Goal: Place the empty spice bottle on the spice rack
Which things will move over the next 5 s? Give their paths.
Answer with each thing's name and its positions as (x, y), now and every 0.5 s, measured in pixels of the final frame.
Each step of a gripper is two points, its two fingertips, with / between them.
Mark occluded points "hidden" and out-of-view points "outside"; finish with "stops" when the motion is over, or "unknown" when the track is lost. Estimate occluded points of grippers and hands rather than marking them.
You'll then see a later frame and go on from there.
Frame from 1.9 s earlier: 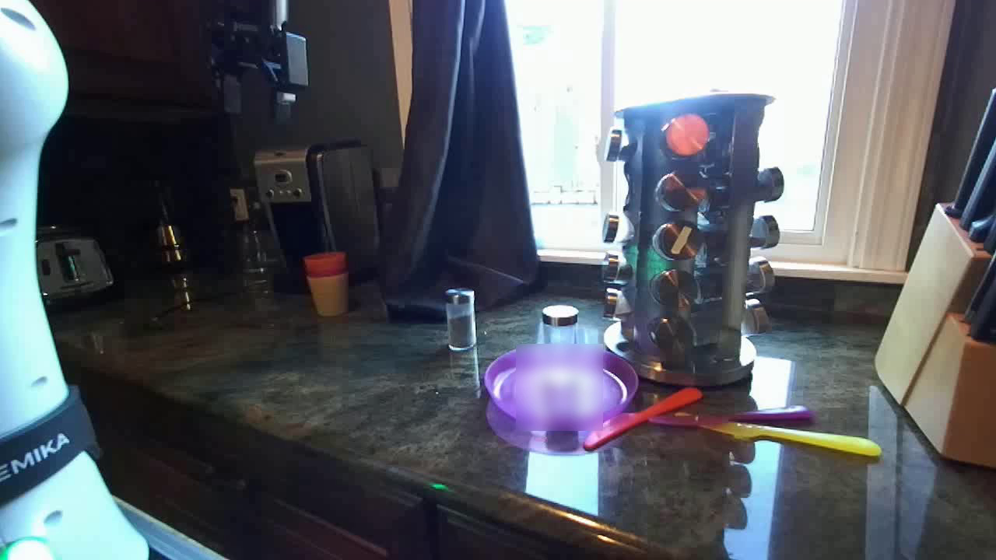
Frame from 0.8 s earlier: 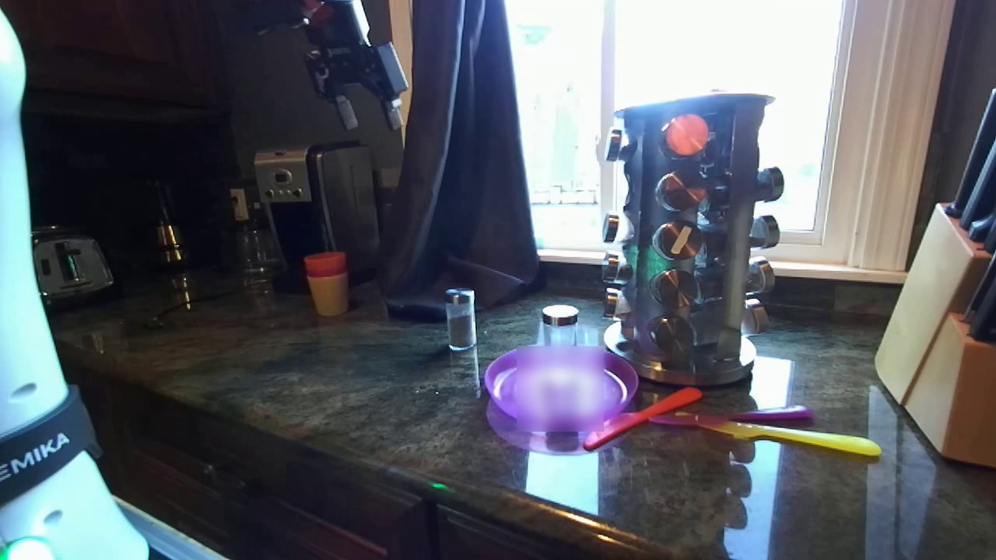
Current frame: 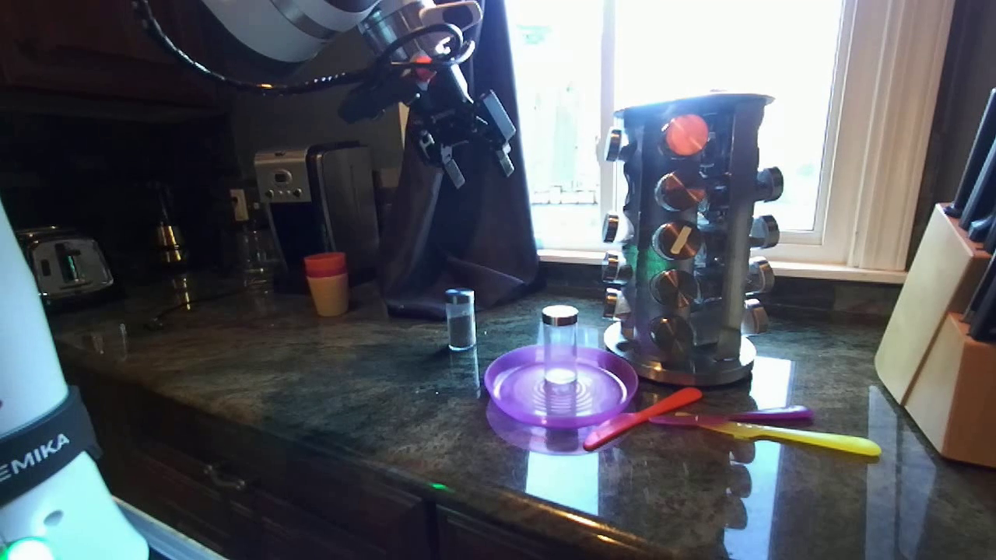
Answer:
empty clear spice bottle with silver lid: (560, 345) (560, 345) (560, 345) (560, 345) (560, 345) (560, 345) (560, 345) (560, 345) (562, 343) (565, 309) (534, 241)
gripper: (505, 173)/(460, 184) (526, 212)/(479, 222) (559, 229)/(509, 239) (556, 230)/(506, 240) (576, 253)/(524, 259) (584, 281)/(531, 282) (579, 302)/(544, 301) (589, 312)/(543, 310) (576, 328)/(543, 324) (588, 292)/(555, 294) (541, 234)/(514, 238)

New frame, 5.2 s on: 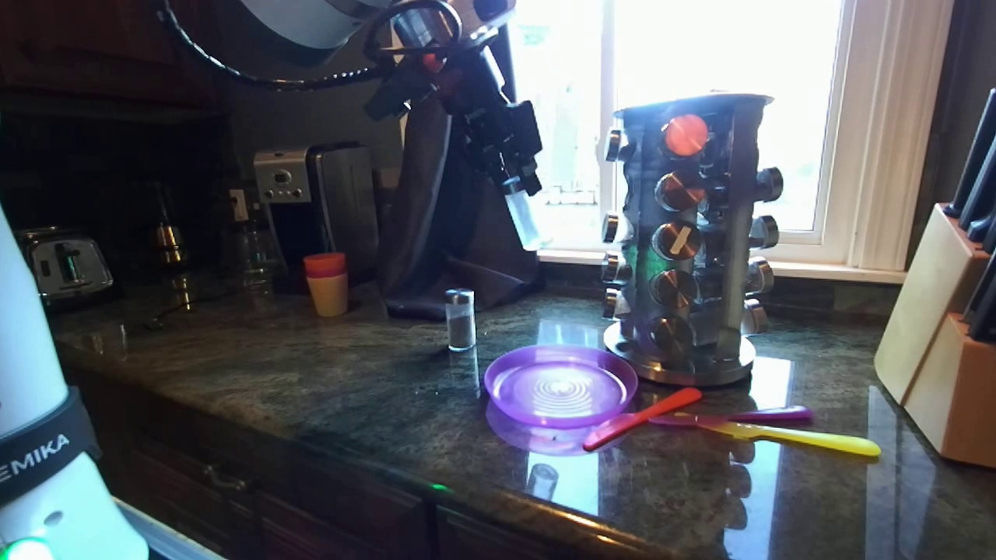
empty clear spice bottle with silver lid: (521, 215) (523, 168) (548, 162) (538, 176) (534, 182) (539, 181) (557, 172) (569, 174) (582, 177) (592, 179) (596, 180)
gripper: (535, 195)/(512, 200) (529, 147)/(514, 151) (542, 149)/(533, 152) (530, 168)/(521, 173) (529, 167)/(521, 172) (530, 174)/(524, 177) (549, 161)/(544, 165) (561, 166)/(556, 170) (574, 172)/(569, 177) (581, 175)/(576, 180) (584, 177)/(579, 181)

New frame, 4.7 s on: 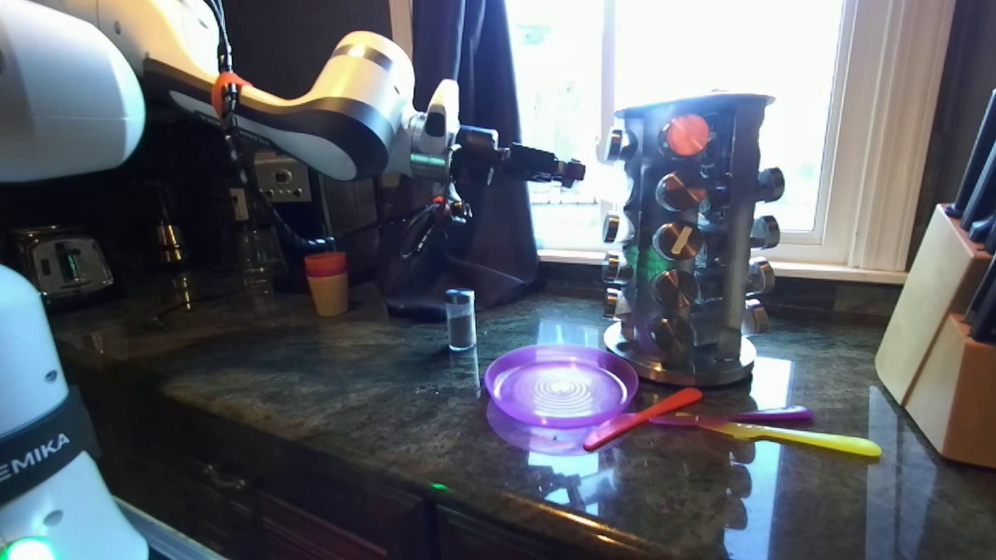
empty clear spice bottle with silver lid: (595, 179) (597, 180) (600, 181) (603, 182) (607, 183) (612, 185) (618, 187) (624, 188) (631, 187) (637, 189) (639, 191)
gripper: (582, 176)/(577, 181) (585, 177)/(579, 182) (586, 179)/(581, 183) (589, 179)/(583, 183) (590, 181)/(585, 186) (594, 182)/(588, 188) (608, 187)/(604, 192) (610, 188)/(605, 194) (617, 190)/(612, 194) (624, 194)/(618, 199) (628, 206)/(617, 215)

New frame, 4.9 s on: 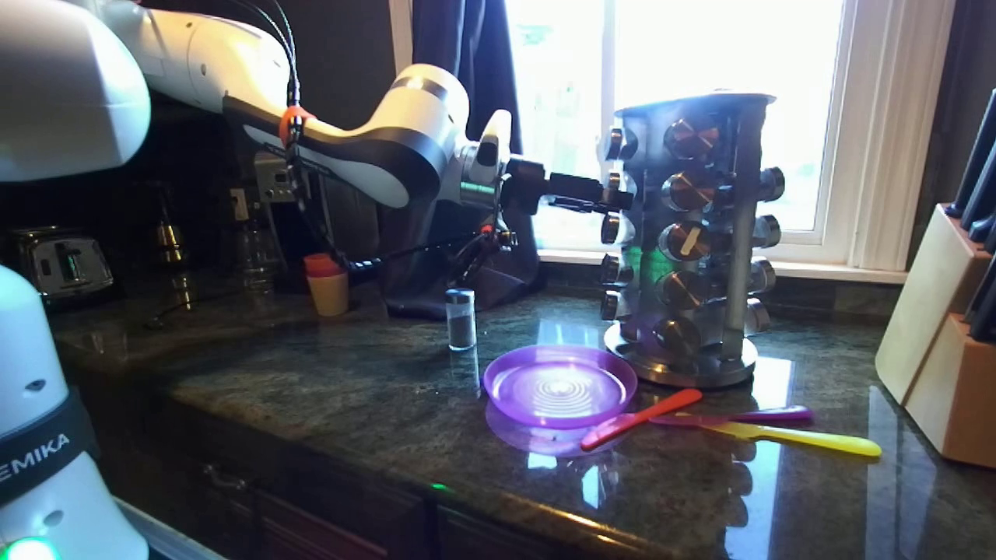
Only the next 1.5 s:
gripper: (629, 205)/(618, 213) (606, 204)/(590, 218) (567, 192)/(541, 210) (557, 213)/(520, 225)

